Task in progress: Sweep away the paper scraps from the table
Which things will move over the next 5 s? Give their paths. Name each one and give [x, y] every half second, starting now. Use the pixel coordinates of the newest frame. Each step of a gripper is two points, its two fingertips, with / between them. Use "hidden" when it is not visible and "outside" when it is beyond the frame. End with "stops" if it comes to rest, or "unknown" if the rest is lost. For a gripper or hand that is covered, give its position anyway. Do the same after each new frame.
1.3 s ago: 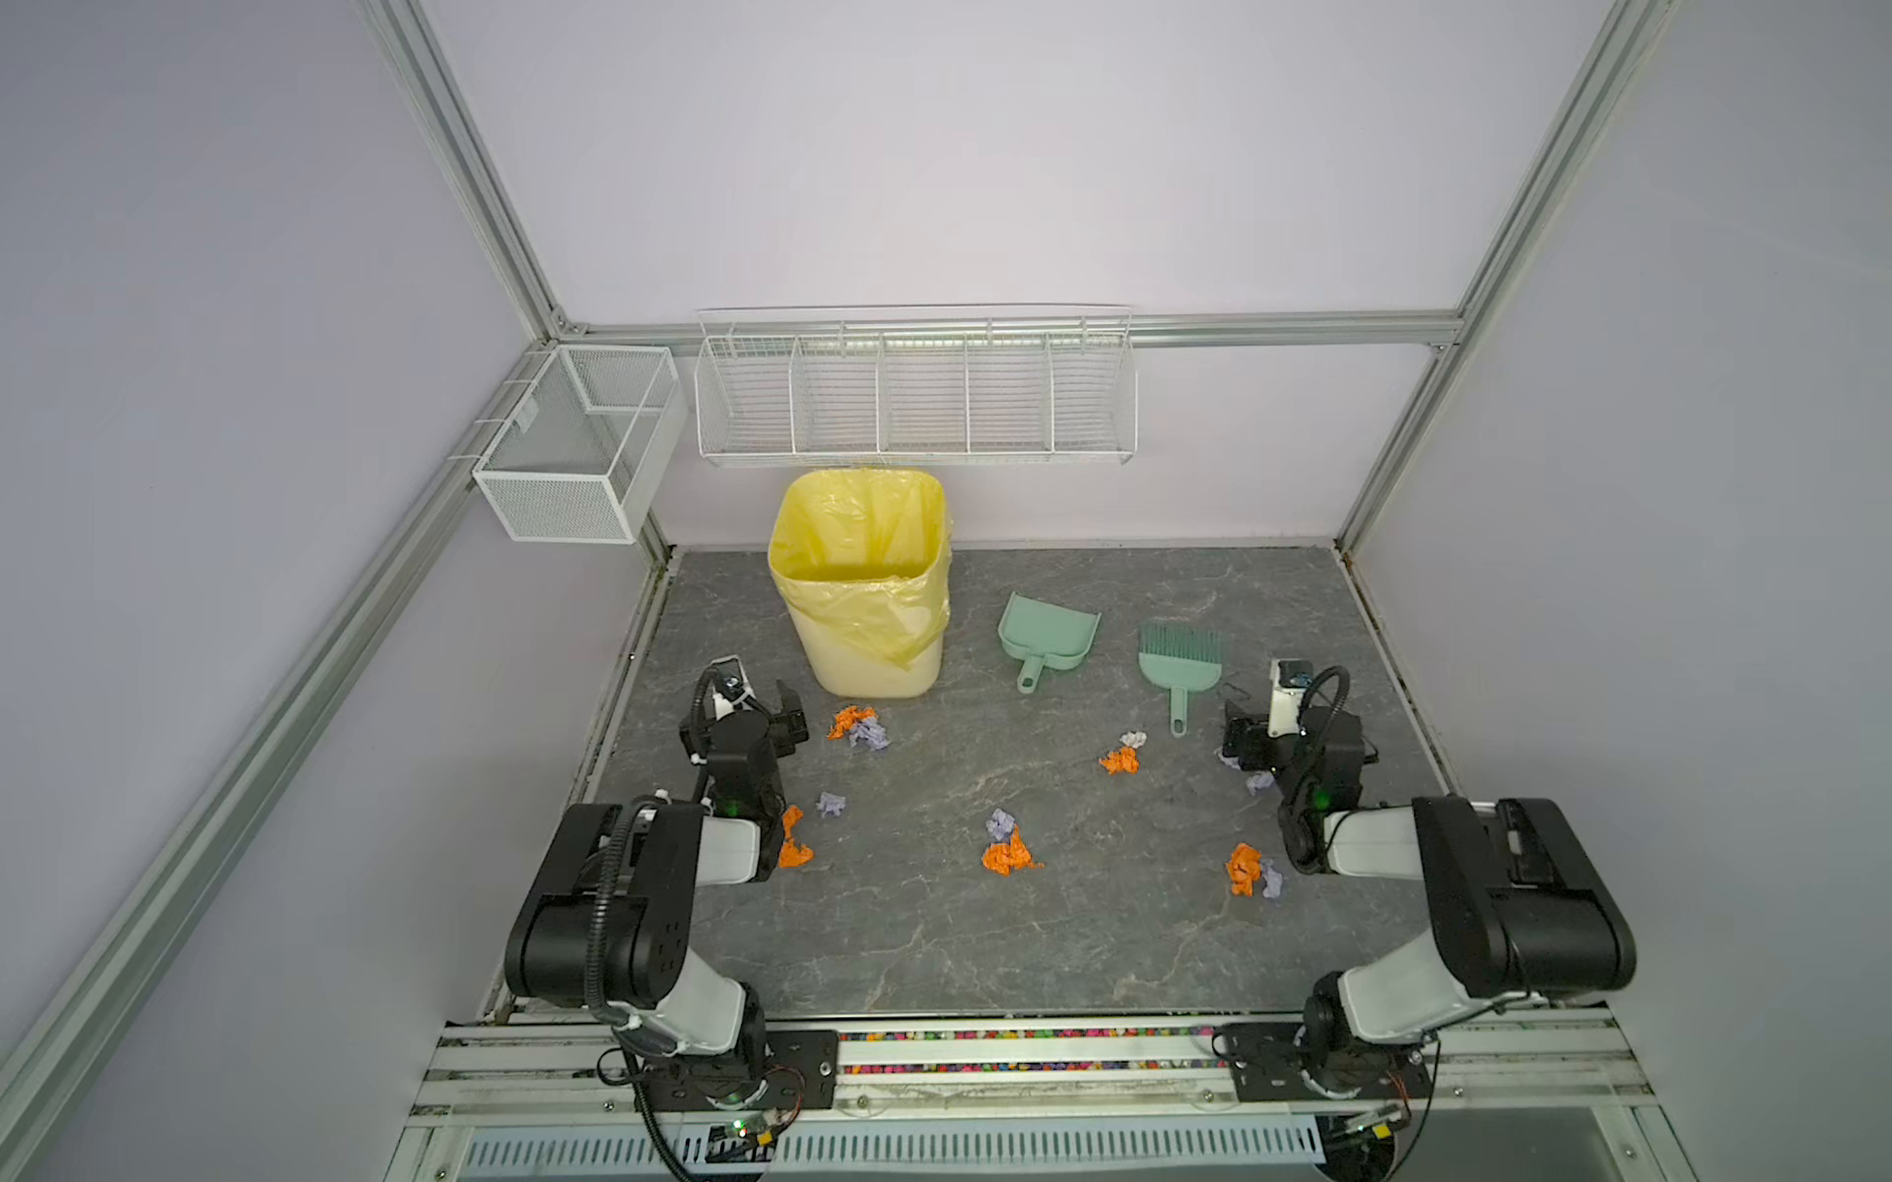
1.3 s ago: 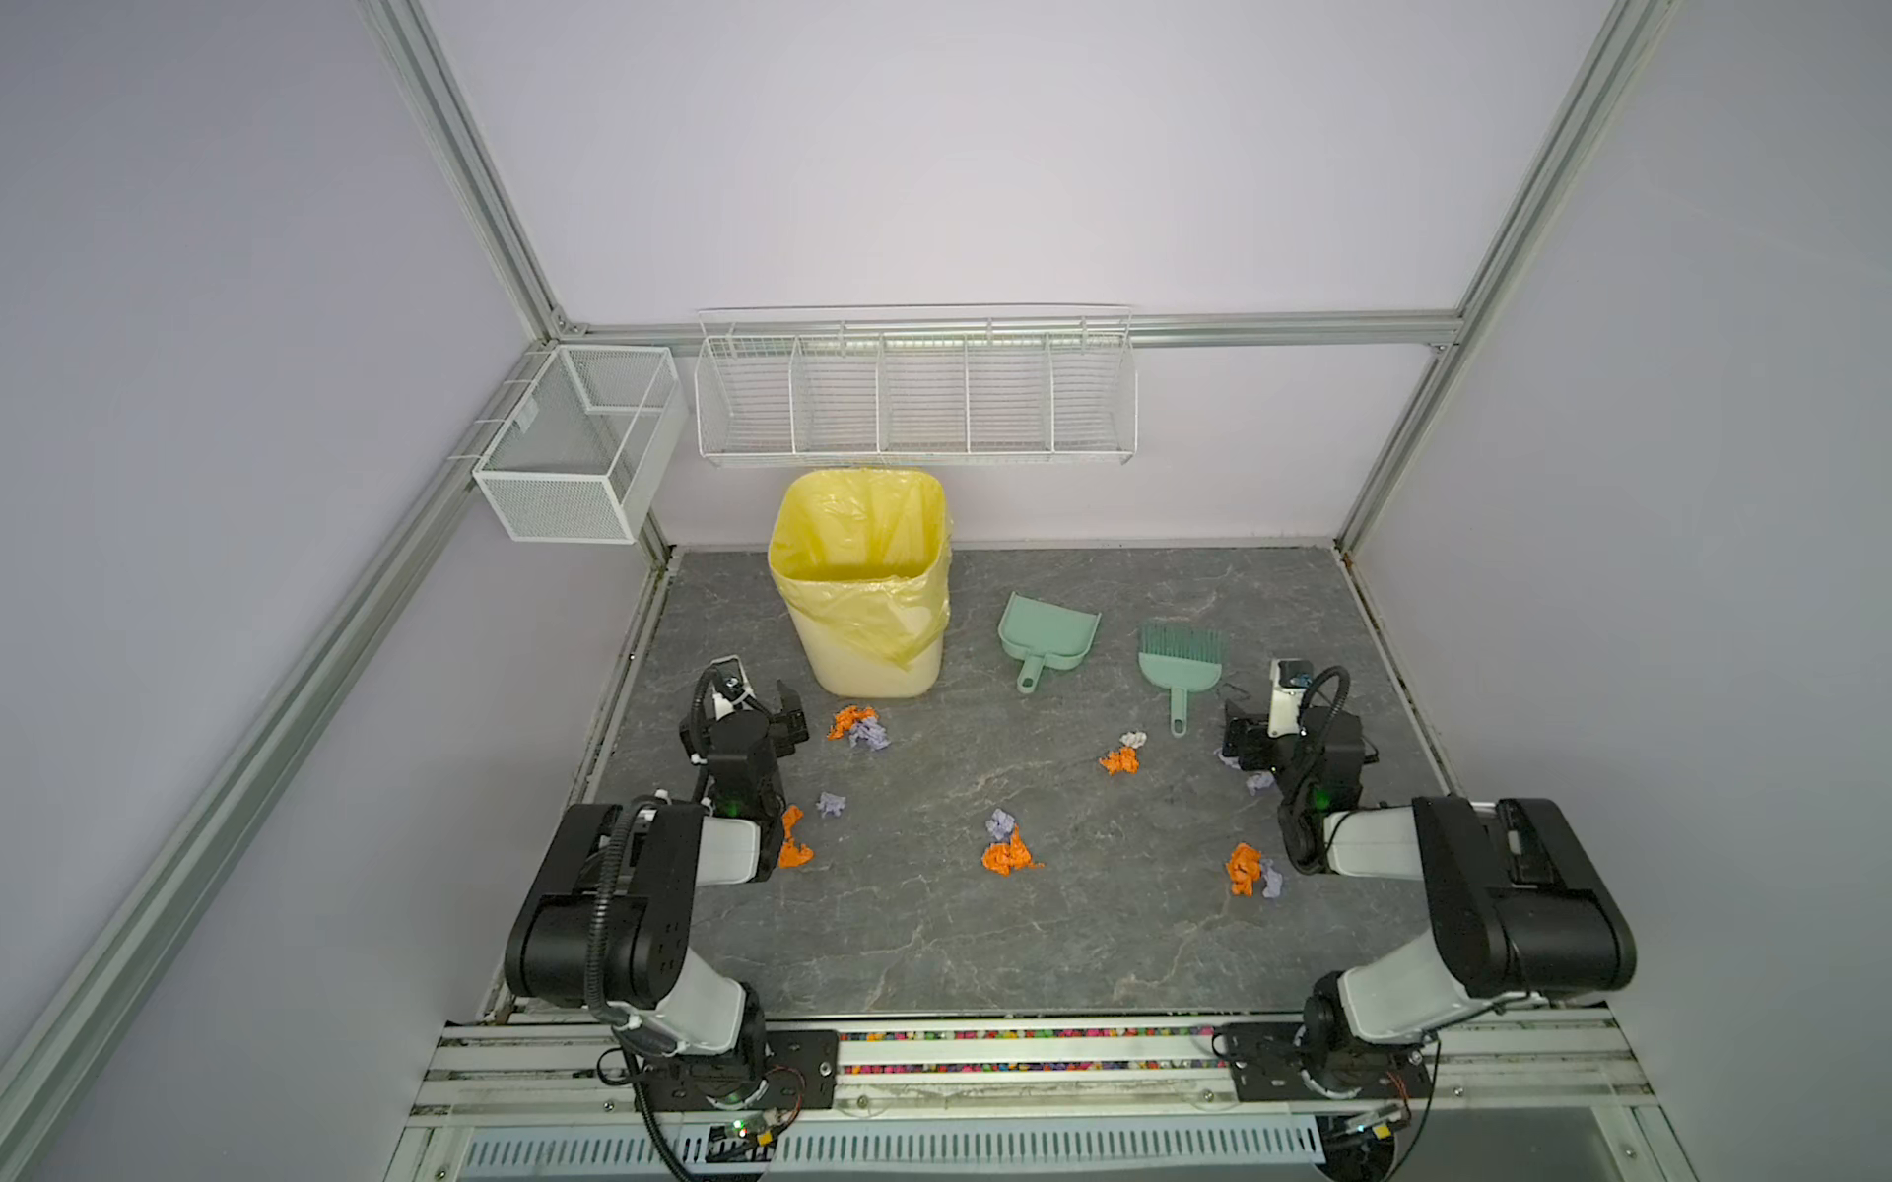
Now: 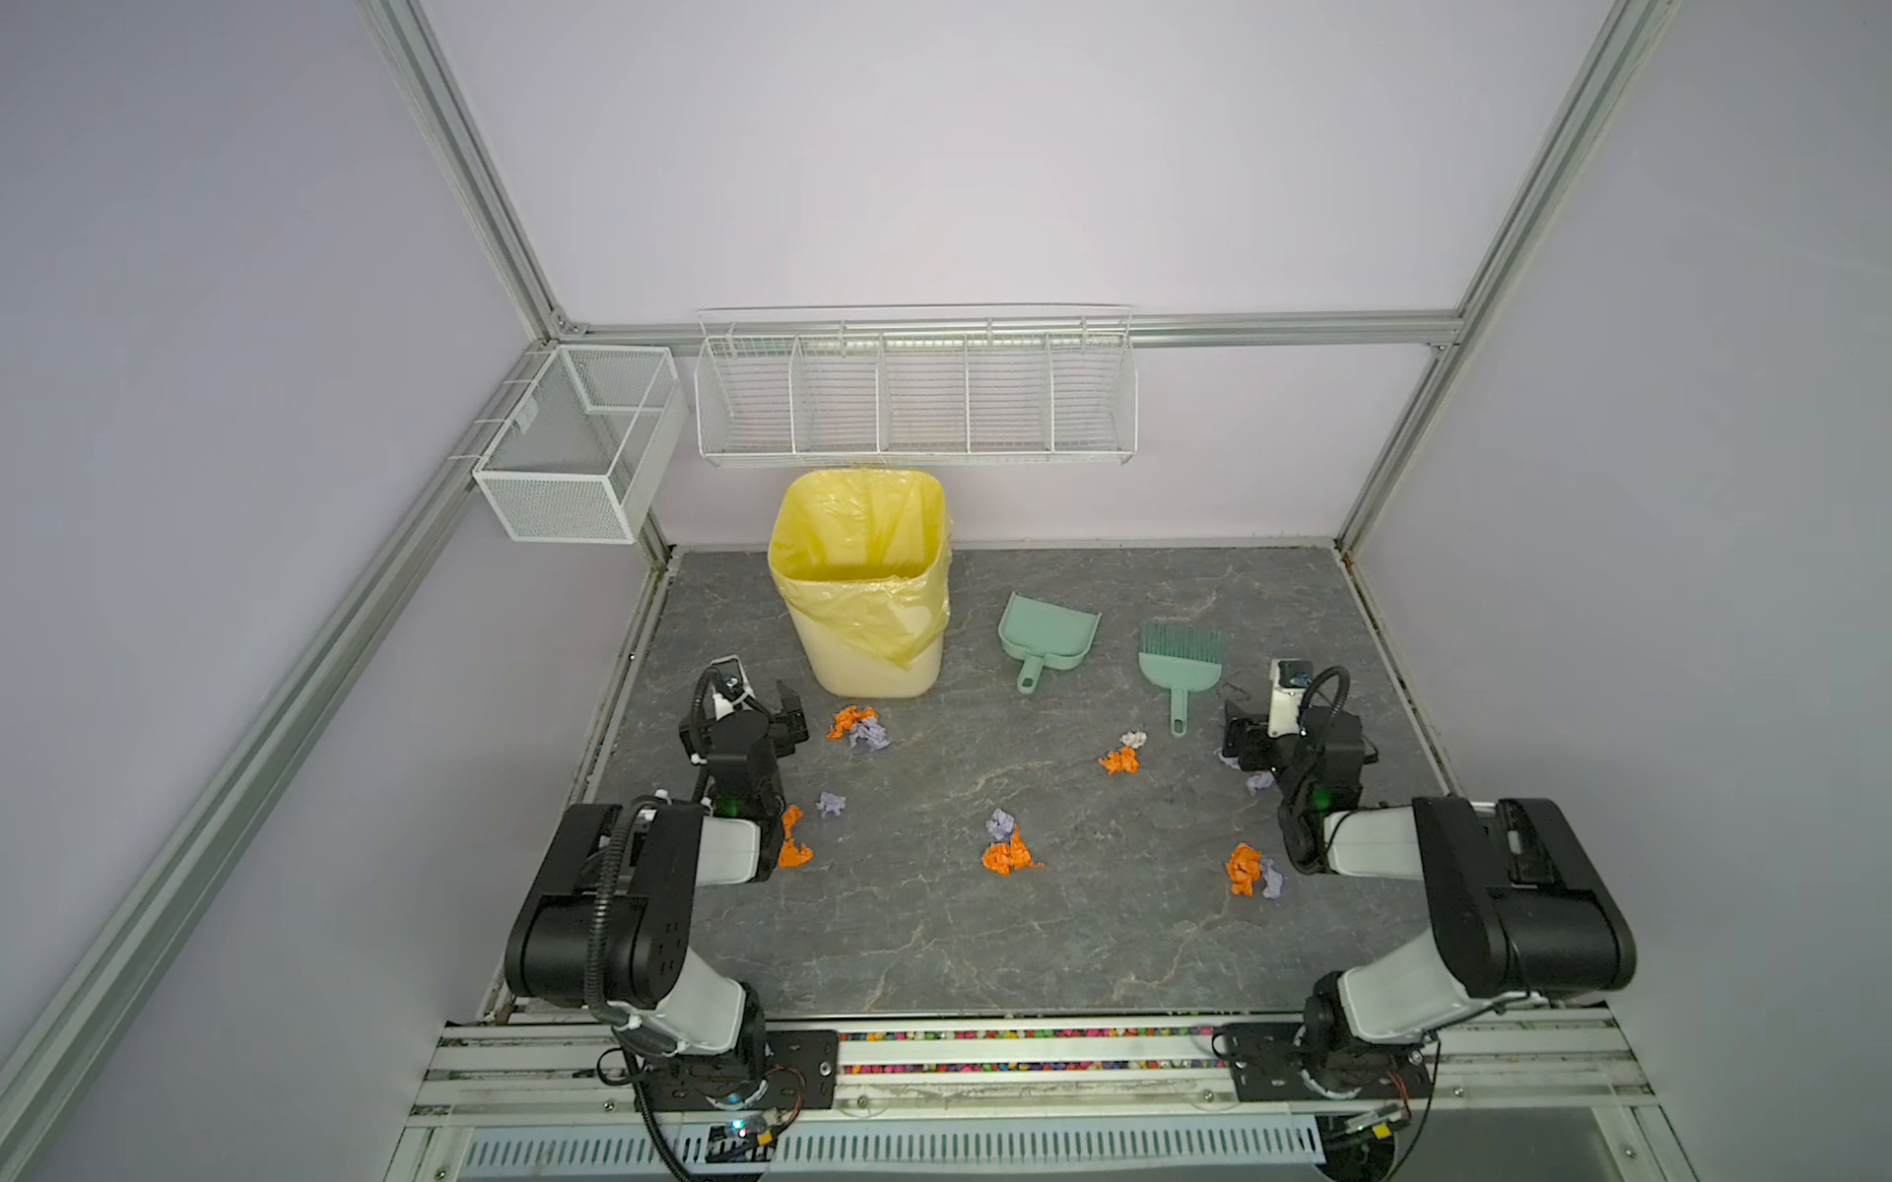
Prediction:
robot's left gripper: [704, 706]/[777, 688] [675, 701]/[751, 674] [629, 670]/[712, 625] [762, 593]/[852, 582] [935, 571]/[1019, 587] [1004, 623]/[1079, 641] [1012, 633]/[1086, 648] stops
robot's right gripper: [1226, 704]/[1287, 703] [1241, 667]/[1306, 670] [1198, 637]/[1260, 642] [1175, 683]/[1235, 689] [1175, 697]/[1235, 704] [1163, 700]/[1218, 709] [1165, 708]/[1201, 714] [1167, 706]/[1195, 712] [1164, 709]/[1181, 712] [1166, 709]/[1178, 711] [1170, 692]/[1183, 694]

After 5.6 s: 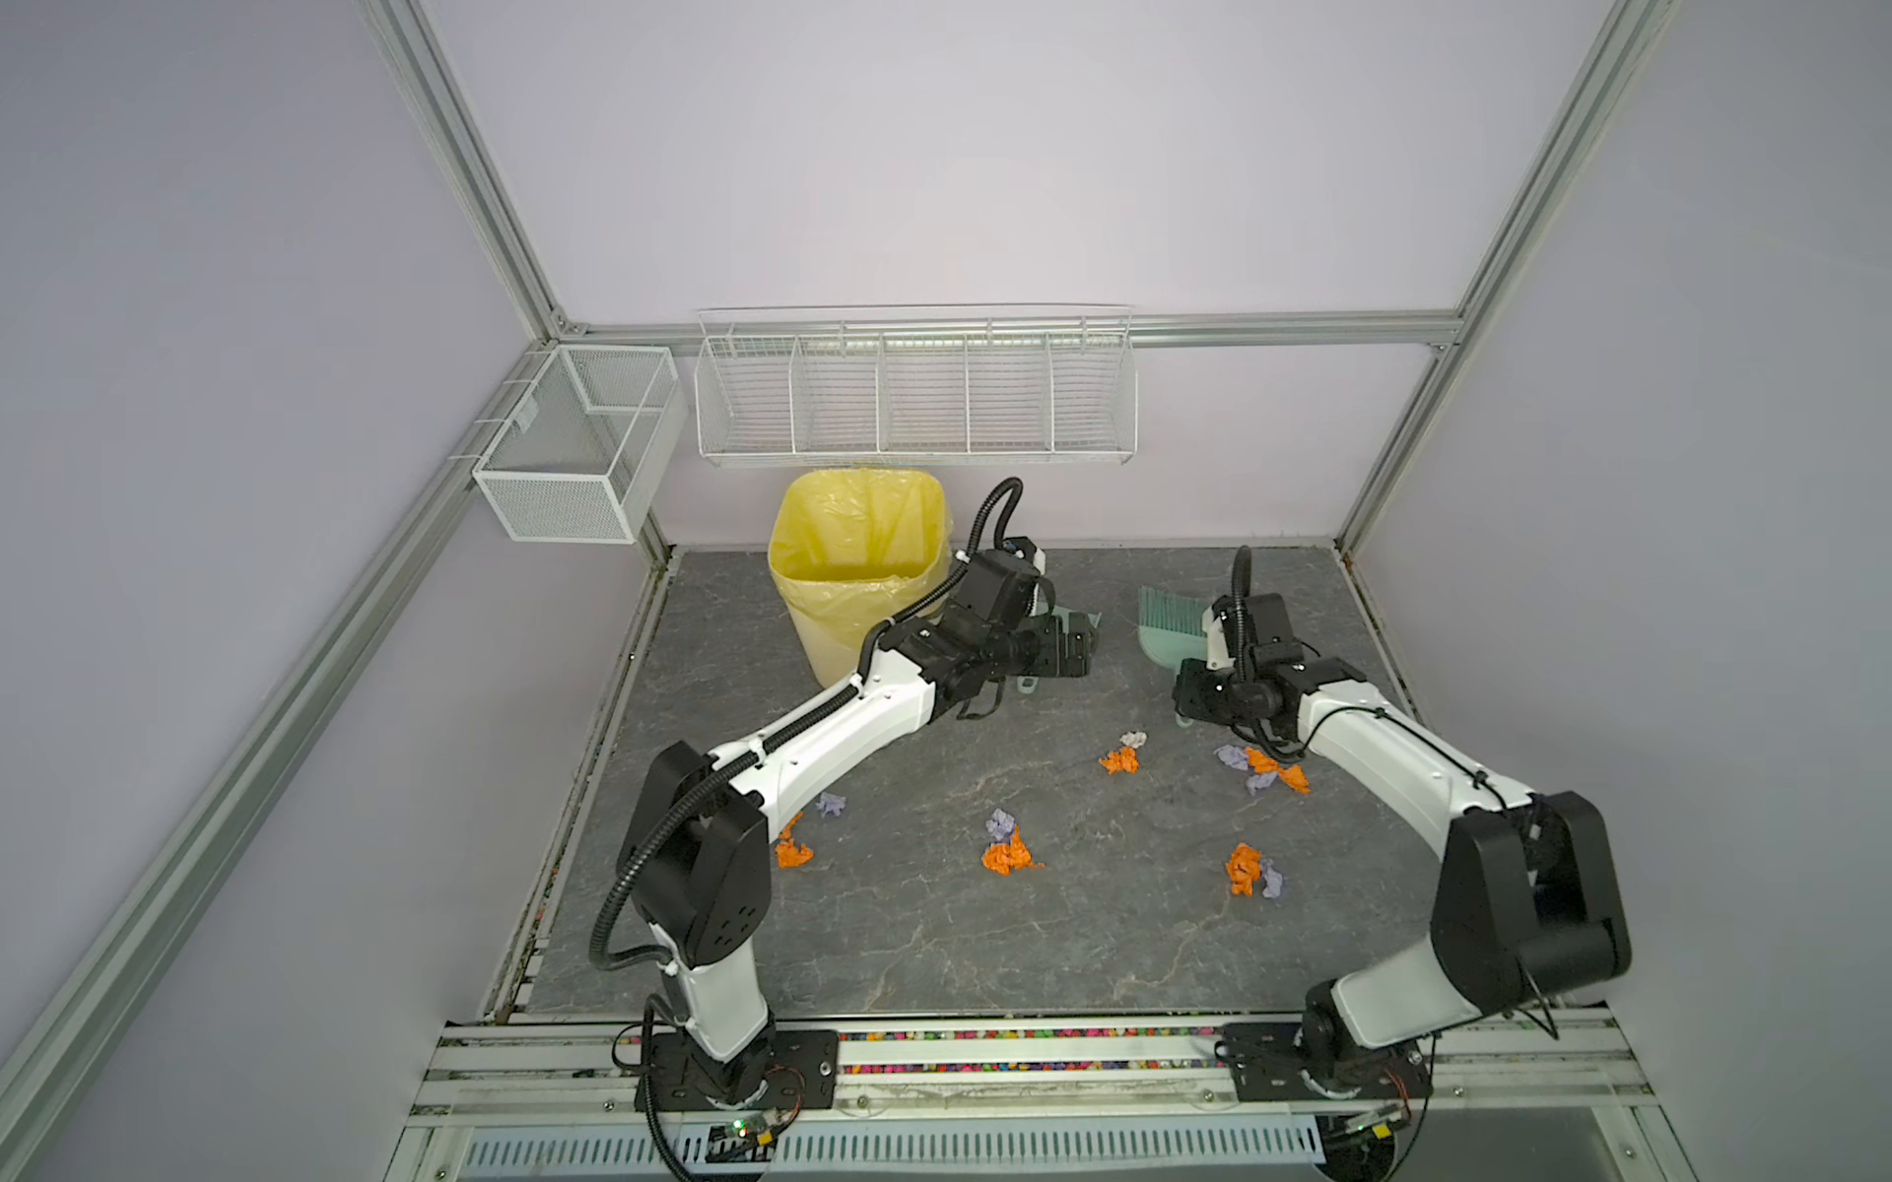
green hand brush: [1177, 635] [1168, 621] [1149, 618] [1141, 616] [1135, 614] [1127, 612] [1118, 610] [1103, 591] [1094, 549] [1094, 510] [1096, 504]
robot's left gripper: [1024, 639]/[1094, 640] [1066, 637]/[1120, 629] [1096, 632]/[1132, 625] [1107, 623]/[1129, 618] [1116, 626]/[1130, 623] [1126, 623]/[1129, 622] [1115, 623]/[1118, 622] [1088, 602]/[1091, 601] [1078, 564]/[1081, 562] [1077, 534]/[1078, 531] [1078, 525]/[1079, 523]
robot's right gripper: [1175, 694]/[1188, 696] [1166, 683]/[1178, 685] [1150, 685]/[1162, 687] [1140, 686]/[1152, 687] [1138, 686]/[1150, 687] [1141, 685]/[1153, 686] [1126, 684]/[1174, 688] [1135, 653]/[1179, 668] [1140, 621]/[1169, 649] [1148, 590]/[1165, 620] [1146, 583]/[1153, 606]

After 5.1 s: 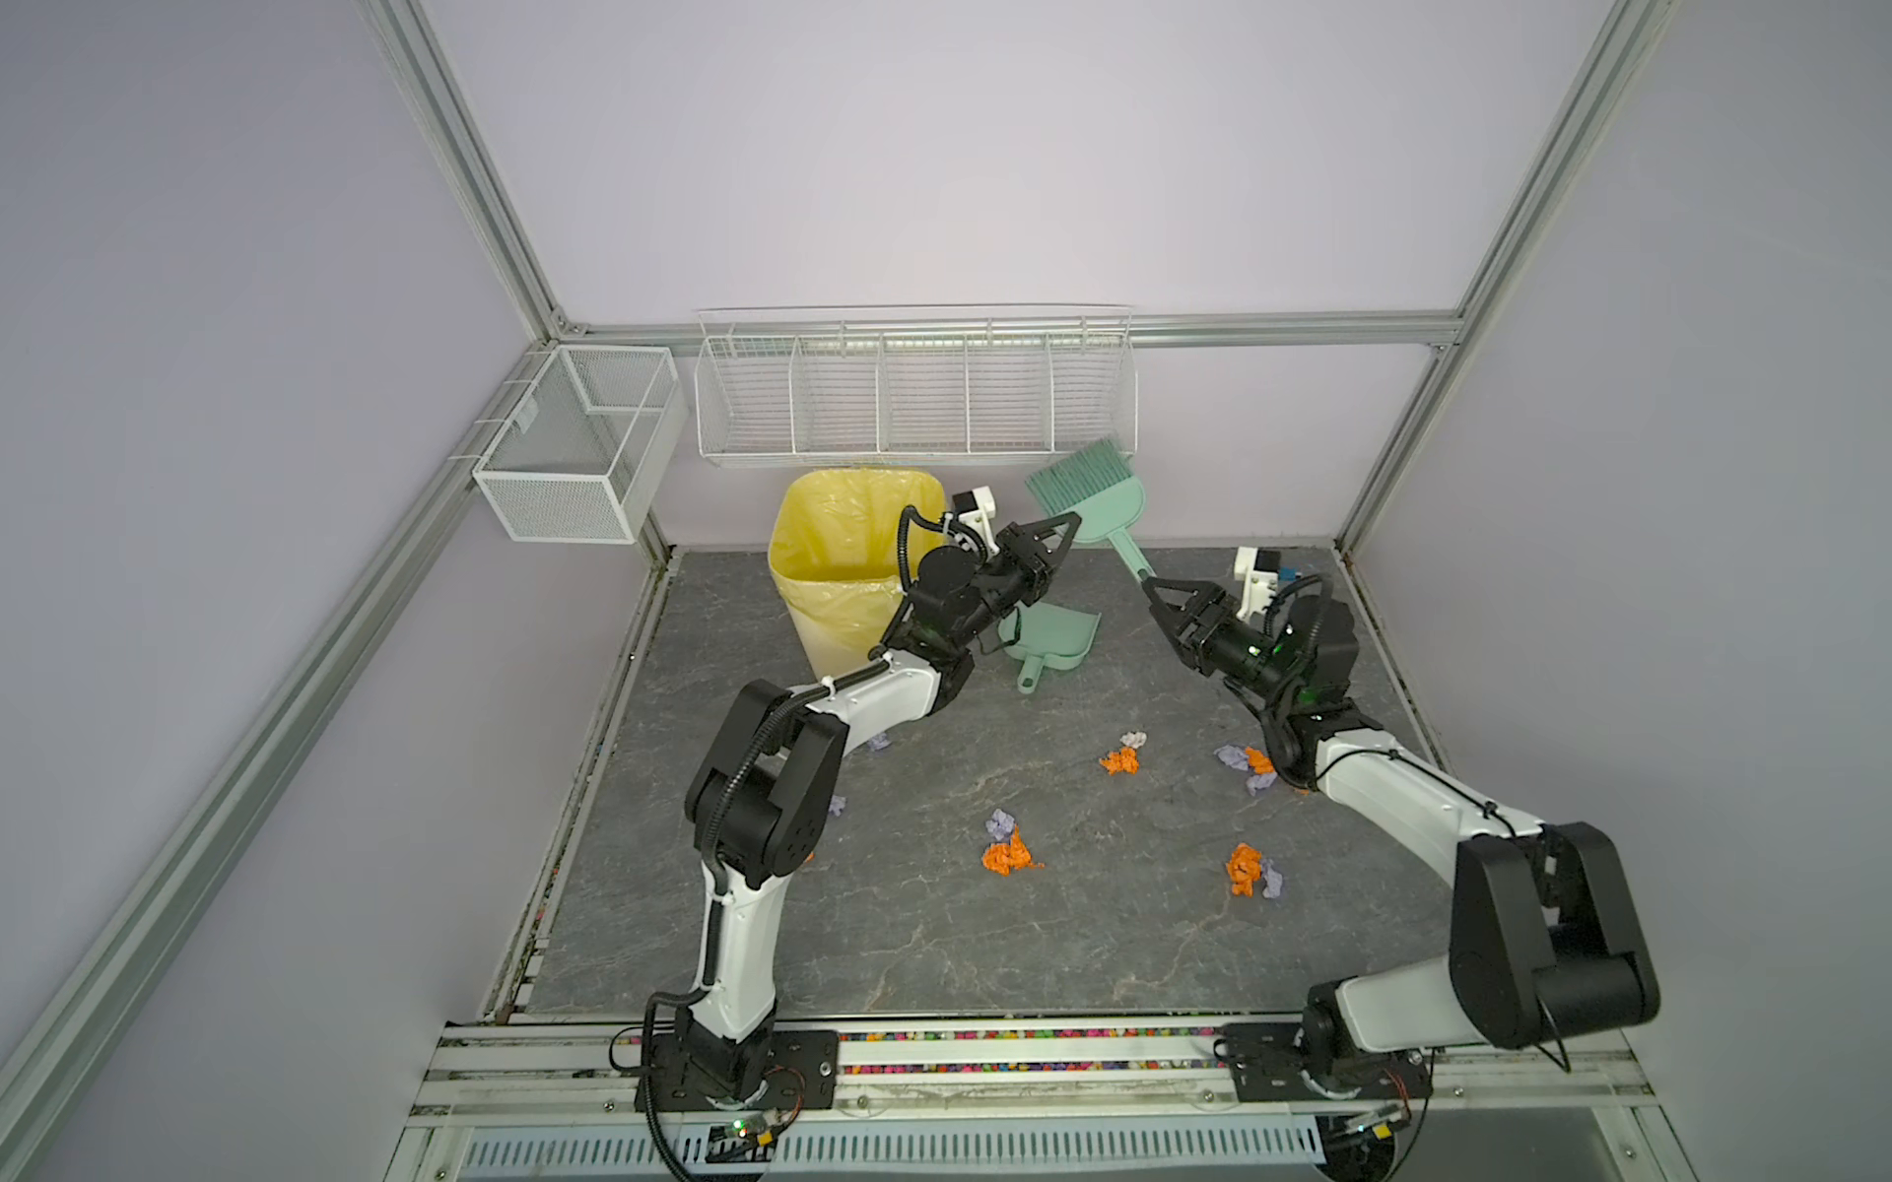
green hand brush: [1097, 502] [1100, 508] [1099, 505] [1097, 500] [1115, 505] [1150, 535] [1191, 564] [1202, 579] [1212, 580] stops
robot's left gripper: [1078, 524]/[1079, 522] [1083, 532]/[1083, 529] [1085, 530]/[1086, 527] [1083, 526]/[1084, 524] [1074, 554]/[1081, 539] [1060, 584]/[1095, 556] [1030, 653]/[1092, 645] [1004, 671]/[1068, 674] [1005, 682]/[1042, 685] [1008, 686]/[1031, 688] [1014, 667]/[1031, 669]
robot's right gripper: [1145, 582]/[1151, 605] [1140, 563]/[1139, 576] [1138, 562]/[1138, 570] [1133, 560]/[1133, 563] [1150, 562]/[1150, 564] [1186, 586]/[1187, 589] [1229, 613]/[1232, 615] [1241, 631]/[1244, 633] [1254, 636]/[1258, 637] [1256, 645]/[1260, 646] [1259, 650]/[1263, 652]

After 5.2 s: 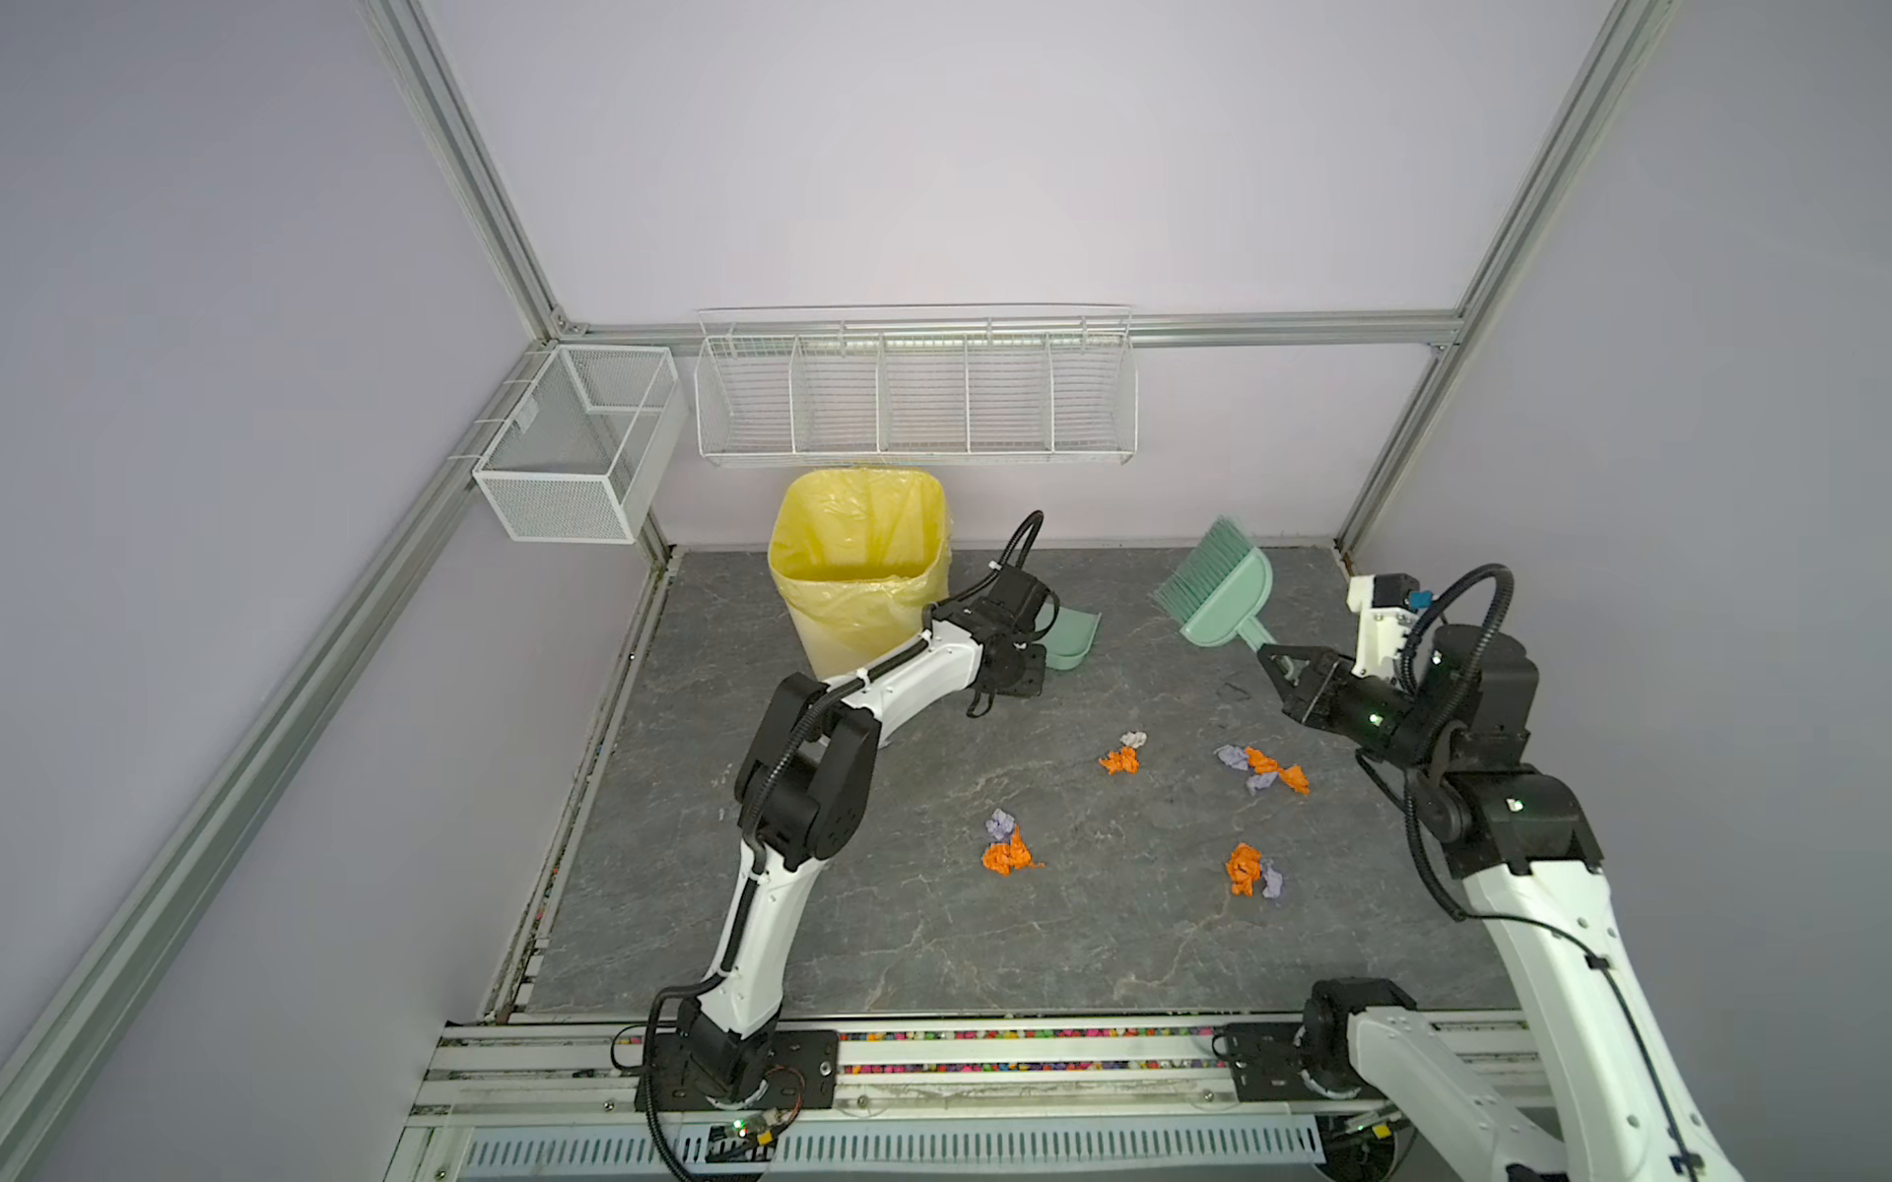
green hand brush: [1221, 591] [1224, 591] [1225, 591] [1228, 591] [1229, 594] [1230, 604] [1240, 621] [1248, 665] [1229, 695] [1225, 703] [1216, 678]
green dustpan: [1044, 638] [1044, 638] [1048, 638] [1050, 636] [1053, 628] [1071, 619] [1079, 620] [1076, 659] [1062, 727] [1070, 771] [1079, 807]
robot's left gripper: [1012, 679]/[1028, 681] [1017, 674]/[1031, 675] [1014, 688]/[1028, 690] [1020, 689]/[1023, 690] [1025, 693]/[1026, 693] [1047, 668]/[1048, 668] [1039, 680]/[1041, 680] [1025, 723]/[1027, 724] [1005, 791]/[1007, 792] [1009, 823]/[1011, 824] [1018, 861]/[1020, 861]
robot's right gripper: [1261, 652]/[1266, 653] [1265, 654]/[1269, 656] [1267, 655]/[1271, 656] [1270, 655]/[1274, 657] [1271, 655]/[1275, 657] [1269, 666]/[1273, 667] [1280, 668]/[1285, 670] [1279, 696]/[1285, 698] [1259, 717]/[1265, 718] [1247, 718]/[1253, 719] [1231, 694]/[1237, 694]

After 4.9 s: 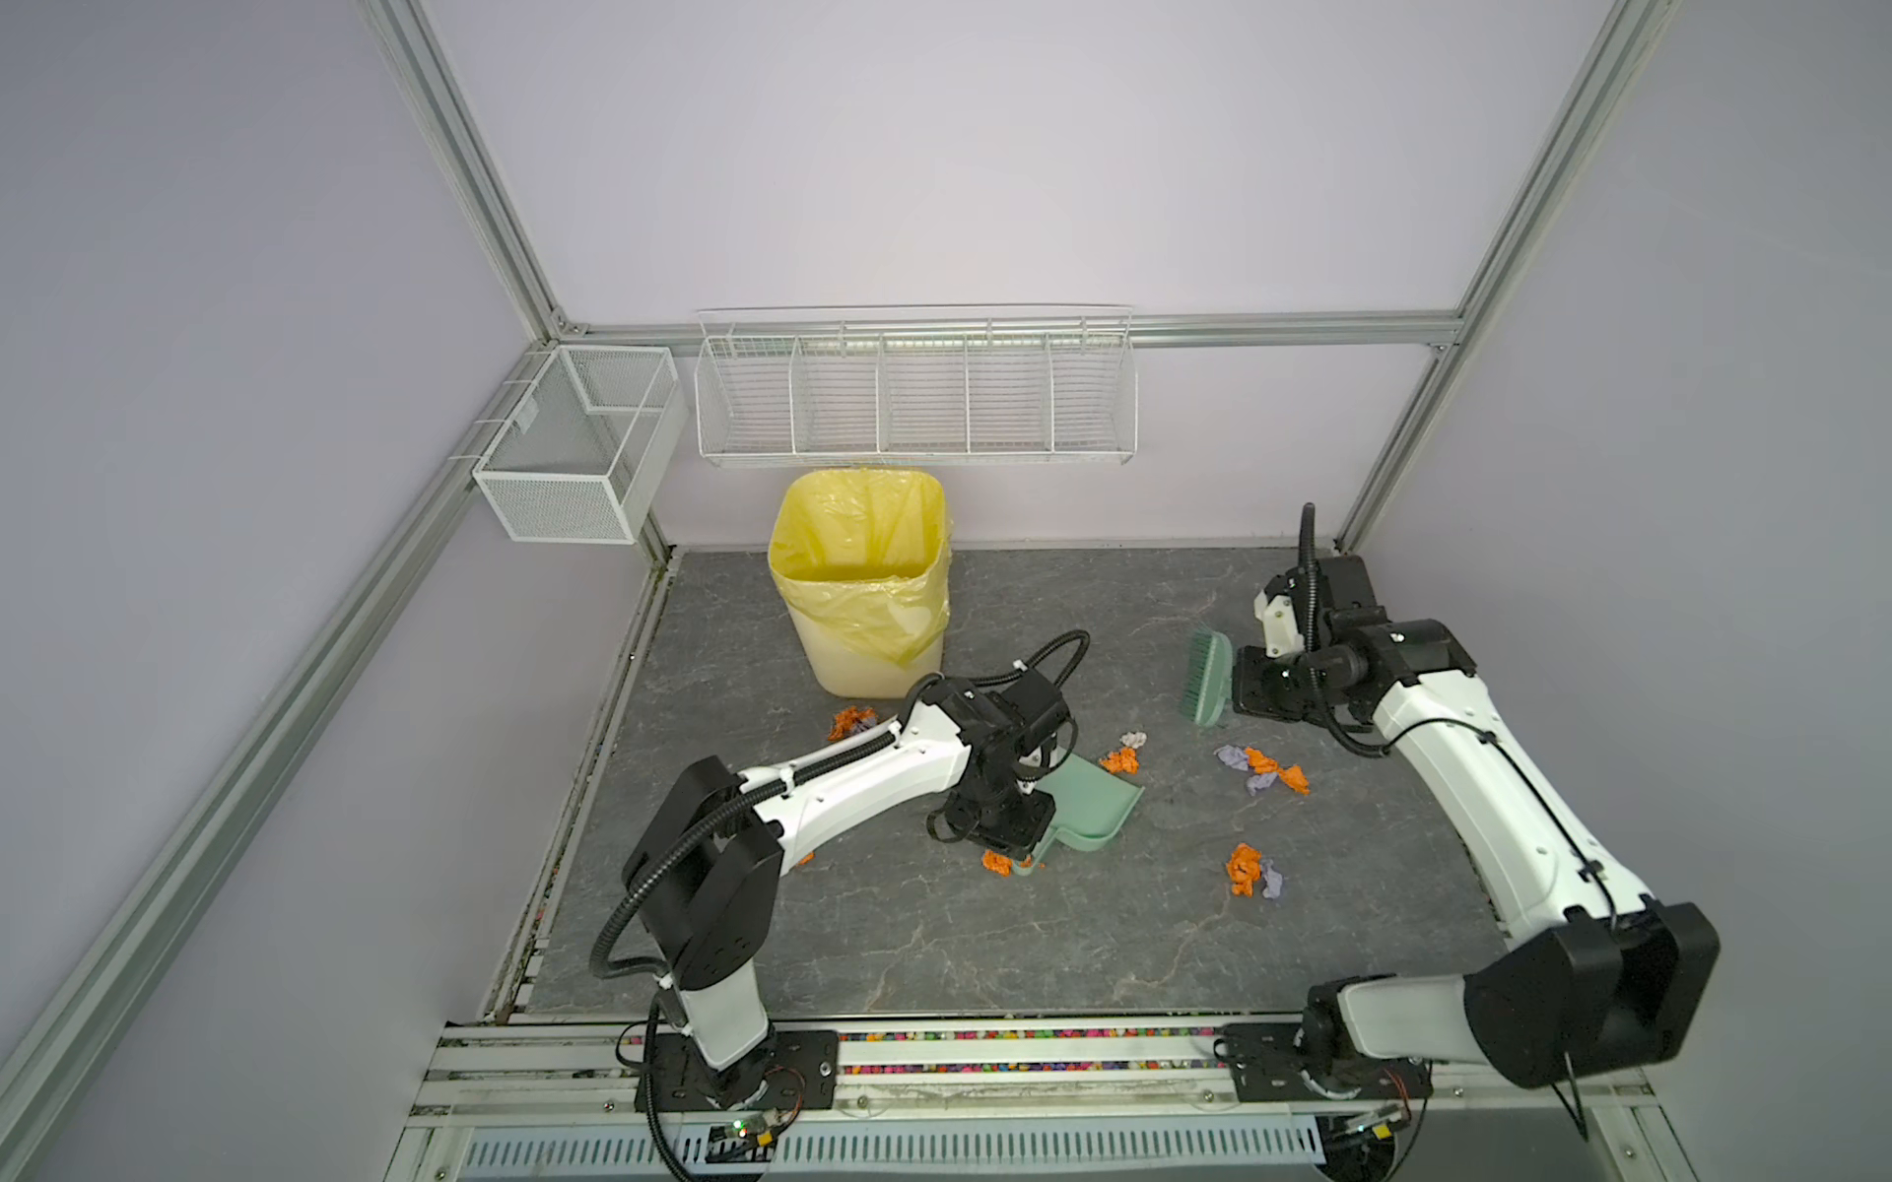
green hand brush: [1218, 680] [1206, 670] [1192, 668] [1172, 686] [1149, 712] [1122, 742] [1131, 723] [1153, 689] [1175, 654] [1192, 647] [1209, 647]
green dustpan: [1079, 807] [1079, 809] [1088, 805] [1089, 804] [1089, 801] [1092, 790] [1099, 779] [1107, 756] [1116, 734] [1114, 682] [1110, 621]
orange paper scrap: [1117, 759] [1117, 759] [1122, 759] [1122, 759] [1111, 766] [1073, 790] [1075, 779] [1085, 758] [1095, 737] [1091, 689] [1085, 634]
robot's left gripper: [1019, 854]/[1021, 855] [1023, 856]/[1025, 857] [1035, 842]/[1036, 843] [1025, 846]/[1026, 847] [1032, 844]/[1033, 845] [1031, 832]/[1033, 832] [1036, 823]/[1037, 824] [1044, 813]/[1045, 814] [1052, 794]/[1053, 794] [1053, 751]/[1054, 752] [1050, 690]/[1052, 690]
robot's right gripper: [1236, 695]/[1241, 696] [1218, 687]/[1223, 688] [1216, 661]/[1222, 660] [1205, 687]/[1211, 685] [1160, 707]/[1164, 705] [1146, 743]/[1151, 741] [1160, 727]/[1165, 726] [1192, 698]/[1197, 698] [1203, 675]/[1209, 676] [1239, 666]/[1245, 667] [1237, 667]/[1242, 668]

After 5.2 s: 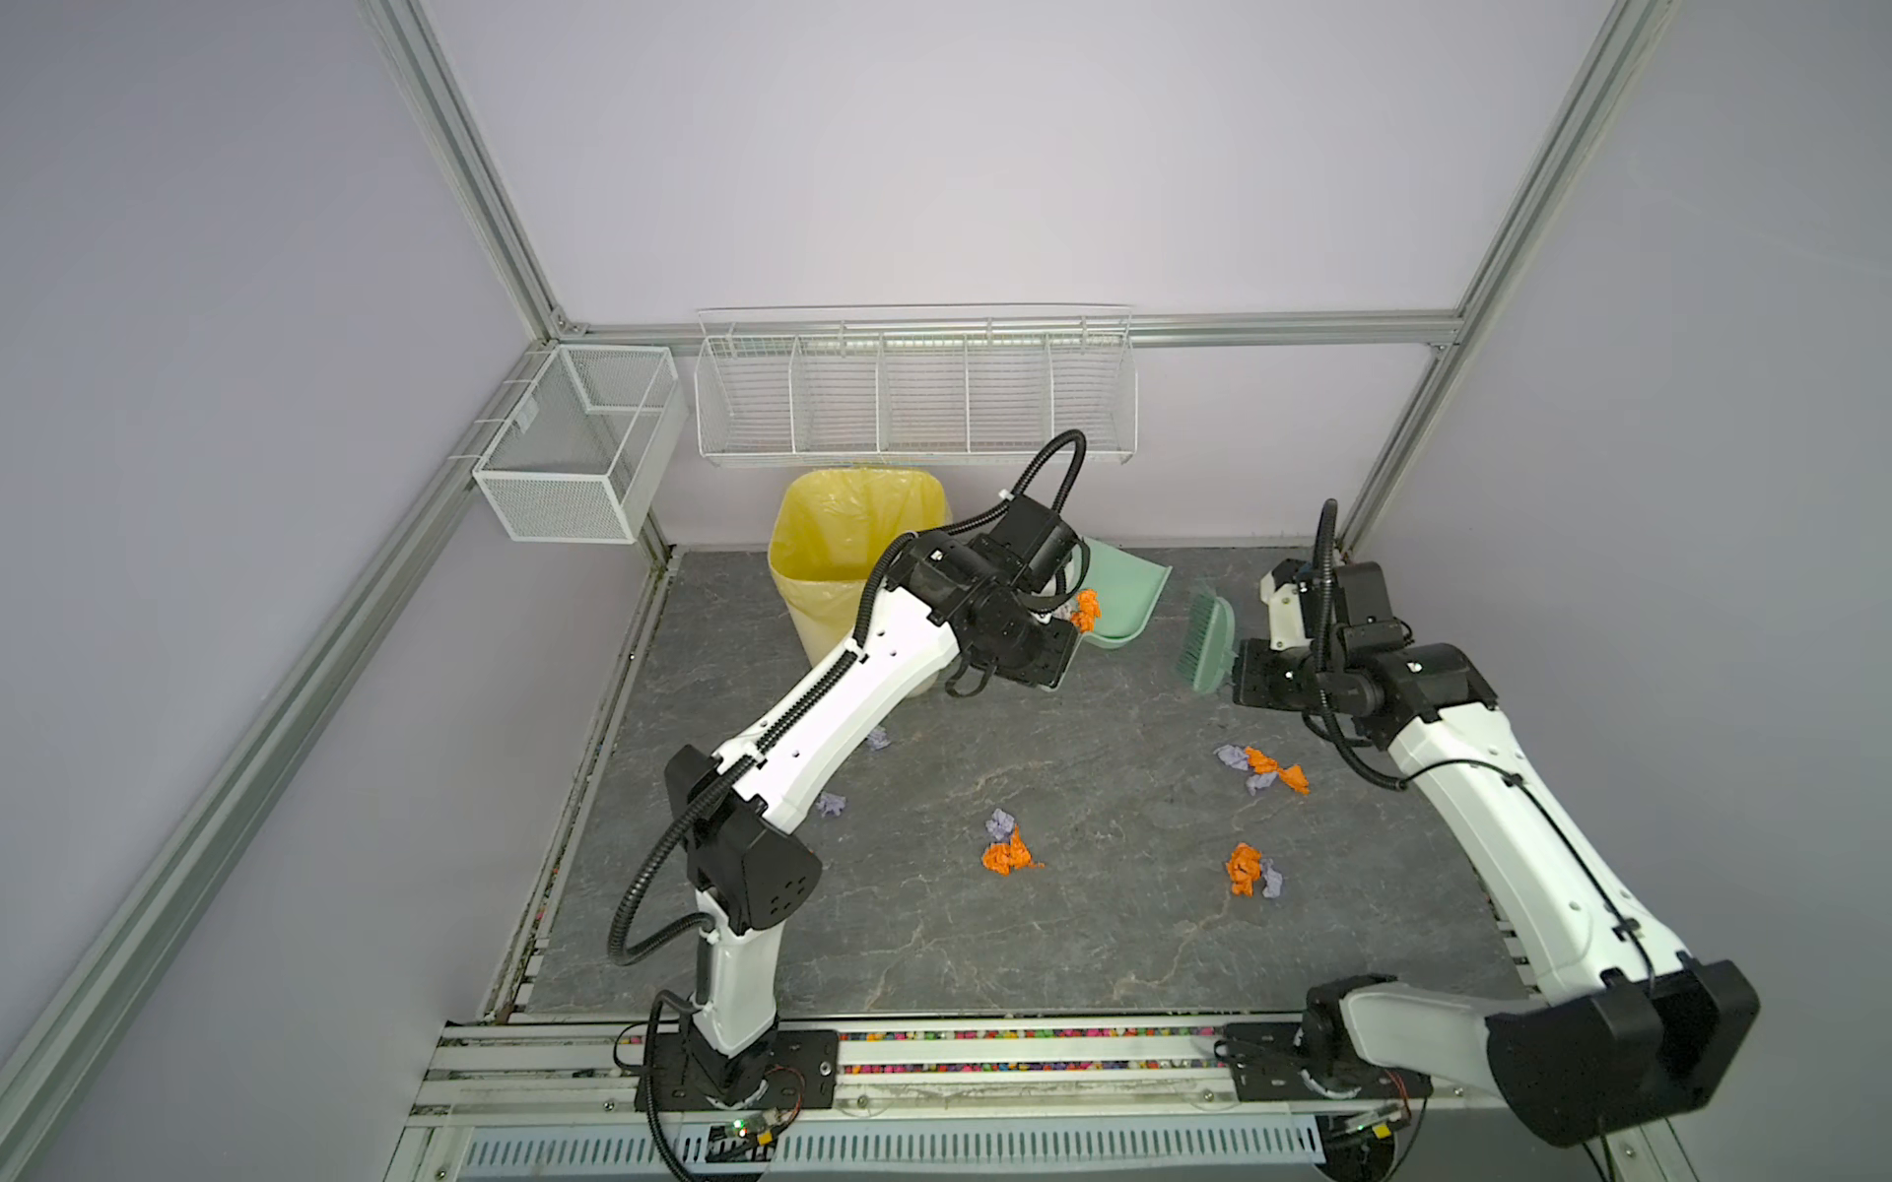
green hand brush: [1215, 647] [1210, 652] [1204, 655] [1202, 656] [1195, 657] [1184, 659] [1188, 668] stops
green dustpan: [1109, 597] [1060, 567] [1000, 531] [924, 499] [852, 477] [808, 473] [819, 491] [831, 502] [841, 491] [872, 462] [902, 437]
orange paper scrap: [1082, 612] [1036, 580] [988, 543] [930, 530] [890, 526] hidden [851, 529] hidden hidden hidden hidden
robot's left gripper: [1046, 670]/[1047, 671] [1003, 639]/[1005, 640] [946, 607]/[947, 608] [881, 583]/[883, 583] [816, 575]/[818, 575] [778, 566]/[779, 567] [784, 565]/[786, 566] [782, 563]/[783, 564] [779, 553]/[779, 555] [797, 535]/[799, 536] [879, 561]/[880, 562]
robot's right gripper: [1236, 673]/[1241, 673] [1232, 678]/[1238, 679] [1232, 684]/[1237, 685] [1231, 679]/[1236, 680] [1228, 685]/[1234, 686] [1215, 689]/[1220, 690] [1219, 705]/[1224, 706] stops

